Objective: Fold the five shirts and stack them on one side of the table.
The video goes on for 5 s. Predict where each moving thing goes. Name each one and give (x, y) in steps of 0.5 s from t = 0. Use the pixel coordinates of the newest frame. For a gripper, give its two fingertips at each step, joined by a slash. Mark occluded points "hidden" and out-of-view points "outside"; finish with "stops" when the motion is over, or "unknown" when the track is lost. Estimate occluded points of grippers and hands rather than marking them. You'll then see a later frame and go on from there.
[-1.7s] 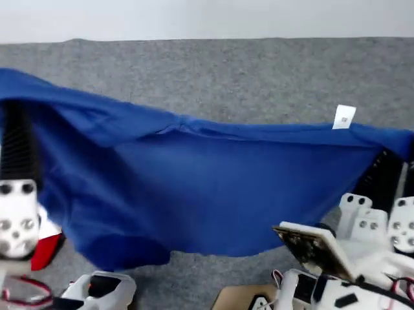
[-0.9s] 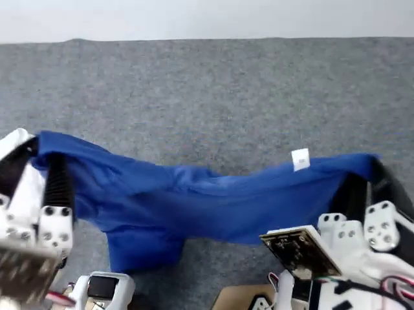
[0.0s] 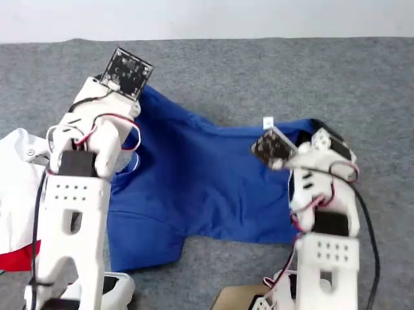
blue printed T-shirt: (195, 181) (197, 161) (201, 150) (202, 156) (202, 167) (202, 175) (203, 182) (204, 186) stops
left gripper: (123, 91)/(117, 87) (130, 66)/(124, 63) (138, 60)/(133, 57) (136, 76)/(131, 72) (129, 113)/(125, 109) (134, 160)/(131, 156) (137, 203)/(135, 198) (138, 229)/(136, 223) (138, 243)/(136, 231) (138, 252)/(136, 231) (139, 240)/(135, 217)
right gripper: (307, 129)/(314, 123) (297, 91)/(303, 87) (286, 72)/(292, 69) (285, 83)/(290, 79) (289, 114)/(293, 110) (293, 135)/(297, 131) (297, 159)/(300, 155) (298, 179)/(301, 175) (296, 187)/(301, 179) (296, 189)/(305, 173) (302, 187)/(315, 169)

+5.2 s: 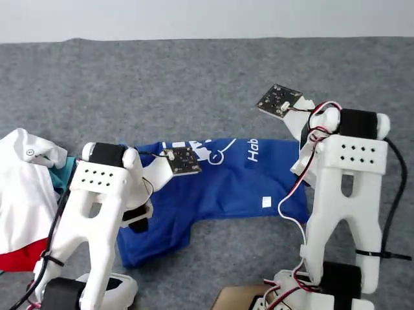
blue printed T-shirt: (202, 188) (201, 188) (197, 187) (193, 187) stops
left gripper: (140, 231)/(134, 209) (131, 183)/(116, 171) (129, 173)/(113, 167) (115, 161)/(100, 156) (121, 167)/(107, 160) (109, 170)/(99, 165) (107, 178)/(100, 174) (107, 178)/(100, 174) (107, 178)/(100, 174) (107, 178)/(100, 174) (107, 182)/(100, 178)
right gripper: (306, 186)/(319, 169) (276, 170)/(294, 156) (275, 167)/(293, 156) (278, 156)/(297, 145) (272, 157)/(290, 145) (260, 158)/(281, 149) (276, 156)/(297, 150) (283, 149)/(303, 143) (279, 158)/(300, 153) (273, 159)/(293, 152) (274, 156)/(293, 150)

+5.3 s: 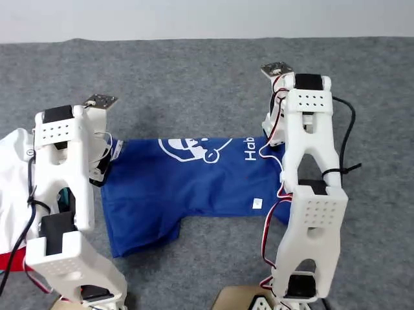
left gripper: (107, 182)/(100, 178) (107, 182)/(100, 178) (113, 181)/(105, 177) (120, 180)/(112, 176) (120, 180)/(112, 176) (120, 179)/(112, 175) (119, 178)/(111, 174) (114, 175)/(106, 172) (87, 182)/(79, 179) (84, 187)/(76, 184) (87, 186)/(78, 182)
right gripper: (274, 147)/(294, 142) (274, 158)/(290, 153) (278, 160)/(289, 156) (278, 157)/(283, 154) (278, 139)/(283, 137) (278, 149)/(287, 146) (281, 159)/(294, 154) (281, 192)/(297, 184) (290, 208)/(307, 199) (289, 189)/(305, 179) (297, 185)/(312, 177)

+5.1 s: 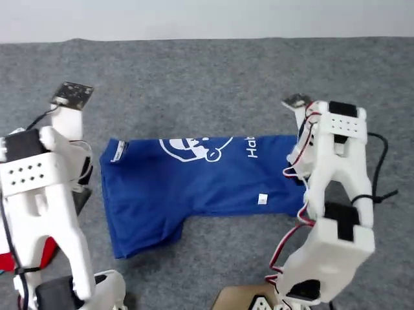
blue printed T-shirt: (196, 184) (196, 184) (196, 184) (196, 184) (196, 184) (196, 184) (196, 185) (198, 183) (203, 178) (207, 174) (208, 174)
left gripper: (87, 185)/(79, 182) (124, 207)/(115, 201) (42, 221)/(35, 220) outside outside outside outside outside outside outside outside
right gripper: (298, 185)/(314, 176) (299, 177)/(316, 165) (239, 192)/(250, 176) (196, 219)/(204, 202) (153, 245)/(157, 227) (144, 251)/(146, 236) (144, 240)/(145, 231) (147, 220)/(147, 214) (155, 193)/(155, 188) (171, 175)/(173, 169) (158, 173)/(160, 166)

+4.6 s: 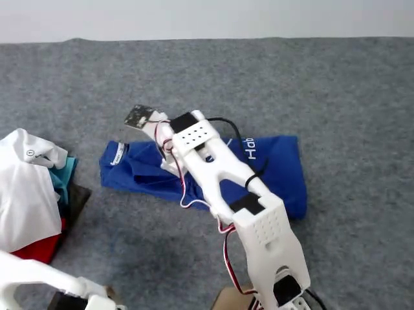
right gripper: (174, 171)/(177, 165) (154, 174)/(156, 166) (150, 174)/(154, 164) (163, 165)/(168, 152) (161, 158)/(166, 143) (159, 163)/(164, 149) (158, 161)/(162, 149) (158, 157)/(161, 147) (157, 153)/(159, 146) (137, 173)/(138, 164) (117, 193)/(117, 183)

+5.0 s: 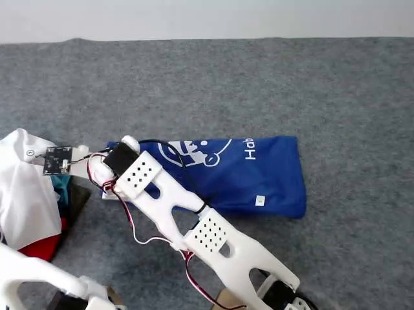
blue printed T-shirt: (206, 176) (206, 176) (206, 176) (206, 176) (206, 176) (206, 176) (206, 176) (208, 176) (226, 178) (255, 180) (258, 181)
left gripper: (10, 251)/(5, 252) (12, 248)/(6, 250) (14, 245)/(7, 247) (16, 243)/(9, 245) (24, 234)/(17, 236) (28, 230)/(21, 232) stops
right gripper: (117, 193)/(117, 183) (154, 167)/(157, 157) (190, 141)/(197, 131) (242, 145)/(256, 138) (255, 166)/(274, 160) (262, 173)/(279, 169) (264, 174)/(274, 171) (270, 175)/(276, 173) (290, 177)/(296, 175) (316, 176)/(324, 174) (309, 172)/(320, 169)

